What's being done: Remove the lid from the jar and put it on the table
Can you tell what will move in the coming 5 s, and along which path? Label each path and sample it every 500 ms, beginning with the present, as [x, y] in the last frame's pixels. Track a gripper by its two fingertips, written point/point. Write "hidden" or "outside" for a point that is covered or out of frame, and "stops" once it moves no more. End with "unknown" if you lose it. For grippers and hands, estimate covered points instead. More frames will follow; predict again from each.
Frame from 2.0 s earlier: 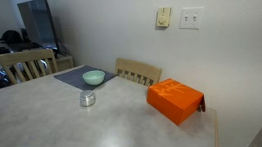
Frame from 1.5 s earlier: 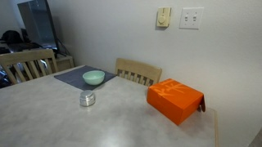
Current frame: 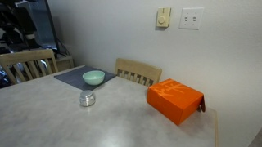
gripper: [34, 45]/[18, 42] [40, 53]/[24, 49] [41, 55]/[25, 51] [55, 64]/[40, 60] [60, 67]/[45, 63] [70, 73]/[57, 69] [80, 84]/[68, 79] [88, 88]/[77, 83] [93, 94]/[82, 89] [92, 96]/[83, 91] [89, 97]/[82, 93]

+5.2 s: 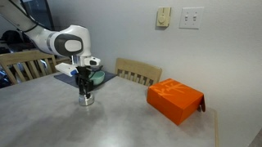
round silver lid: [86, 94] [83, 87] [88, 80] [92, 93] [100, 99] [106, 101] [110, 102] stops
gripper: [88, 96]/[82, 93] [86, 89]/[80, 85] [92, 83]/[86, 78] [95, 97]/[89, 91] [103, 103]/[98, 98] [109, 104]/[104, 98] [112, 106]/[108, 100] [114, 105]/[110, 100] [114, 105]/[109, 100] [114, 105]/[108, 97] [106, 96]/[100, 89]

